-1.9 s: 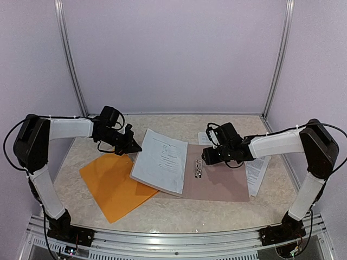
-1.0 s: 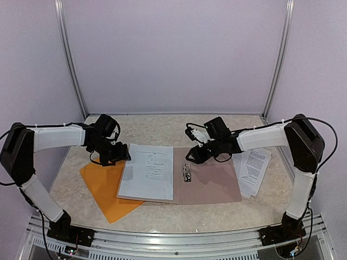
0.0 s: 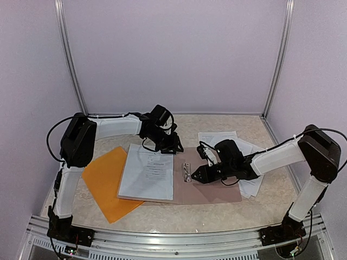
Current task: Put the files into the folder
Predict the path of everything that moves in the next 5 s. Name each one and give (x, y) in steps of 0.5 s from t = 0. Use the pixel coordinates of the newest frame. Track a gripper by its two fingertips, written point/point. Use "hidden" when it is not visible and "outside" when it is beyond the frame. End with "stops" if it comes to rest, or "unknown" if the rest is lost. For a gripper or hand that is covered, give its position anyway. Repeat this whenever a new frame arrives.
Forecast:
robot's left gripper: (176, 153)/(183, 151) (182, 163)/(189, 161) (182, 164)/(189, 163) (182, 165)/(188, 165) stops
robot's right gripper: (192, 177)/(196, 176) (194, 177)/(198, 176) (194, 177)/(198, 176) (194, 178)/(198, 178) (190, 180)/(193, 179) (188, 184)/(192, 184) (185, 182)/(188, 182) (183, 179)/(186, 179) stops

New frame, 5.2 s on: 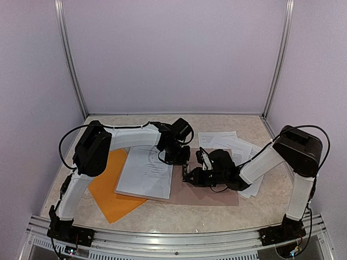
robot's left gripper: (183, 165)/(185, 165) (183, 165)/(185, 165) (183, 165)/(185, 165) (183, 165)/(185, 165) (183, 165)/(185, 165) (183, 165)/(185, 165) (183, 166)/(184, 166) (184, 165)/(185, 165) (181, 165)/(184, 166) (177, 164)/(187, 165) (166, 166)/(179, 167)
robot's right gripper: (184, 179)/(186, 179) (183, 181)/(185, 181) (182, 180)/(183, 180) (183, 180)/(183, 180) (183, 180)/(184, 181) (185, 181)/(185, 181) (188, 180)/(189, 180) (188, 179)/(188, 179) (187, 177)/(187, 177) (181, 167)/(184, 167) (193, 162)/(197, 162)

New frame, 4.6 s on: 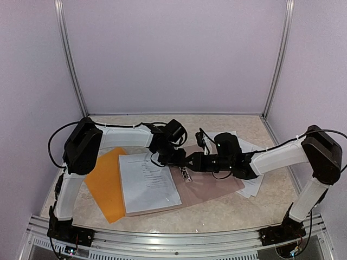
robot's left gripper: (173, 165)/(184, 166) (167, 163)/(180, 164) (184, 163)/(196, 168) (177, 169)/(186, 175) (174, 163)/(183, 169) (166, 156)/(177, 161) (161, 157)/(175, 160) (156, 151)/(172, 153) (156, 154)/(172, 155) stops
robot's right gripper: (182, 162)/(185, 163) (197, 165)/(202, 165) (202, 170)/(206, 171) (202, 174)/(205, 174) (201, 175)/(204, 176) (201, 176)/(204, 176) (204, 165)/(211, 166) (237, 139)/(250, 143) (240, 146)/(251, 149) (236, 151)/(246, 154) (235, 151)/(242, 152)

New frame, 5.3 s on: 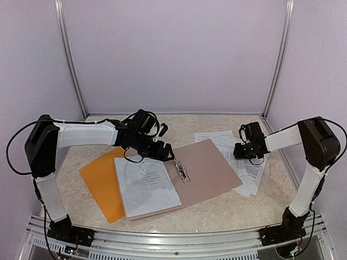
white sheet with dense printed text: (226, 156) (226, 156) (226, 156) (226, 156) (226, 156) (230, 158) (238, 151) (238, 144) (214, 156) (205, 169) (203, 164)
robot's left gripper: (158, 155)/(173, 158) (158, 156)/(173, 158) (157, 159)/(172, 162) (158, 158)/(173, 161) (158, 159)/(173, 162) (157, 158)/(173, 161) (156, 157)/(172, 160) (152, 152)/(168, 154) (148, 150)/(164, 150) stops
robot's right gripper: (234, 153)/(240, 154) (238, 154)/(238, 154) (237, 149)/(243, 149) (232, 151)/(240, 150) (236, 150)/(236, 150) (243, 146)/(243, 146) (253, 123)/(253, 123) (245, 109)/(245, 109) (217, 130)/(217, 130) (206, 140)/(206, 140) (204, 138)/(204, 138)

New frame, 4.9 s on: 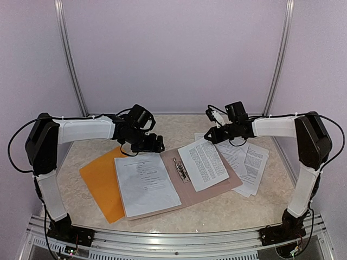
robot's right gripper: (205, 137)/(205, 137) (203, 139)/(203, 139) (201, 140)/(201, 140) (200, 140)/(200, 140) (198, 142)/(198, 142) (195, 143)/(203, 139) (194, 139)/(203, 135) (198, 143)/(202, 141) (205, 140)/(205, 140) (208, 144)/(208, 144) (217, 140)/(217, 140)

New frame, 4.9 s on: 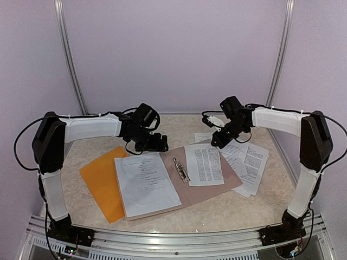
white sheet with dense printed text: (204, 165) (210, 161) (209, 167) (206, 169) (203, 168) (201, 167) stops
robot's left gripper: (150, 149)/(168, 149) (151, 150)/(169, 151) (153, 151)/(171, 152) (153, 152)/(171, 153) (152, 153)/(170, 154) (151, 153)/(170, 155) (151, 153)/(169, 154) (151, 153)/(169, 154) (150, 154)/(168, 156) (153, 154)/(171, 156) (183, 155)/(196, 153)
robot's right gripper: (213, 144)/(213, 144) (221, 137)/(221, 137) (222, 141)/(222, 141) (216, 147)/(216, 147) (213, 145)/(214, 145) (209, 145)/(209, 145) (205, 144)/(205, 144) (202, 145)/(202, 145) (200, 148)/(203, 143) (198, 150)/(201, 144) (198, 150)/(201, 145)

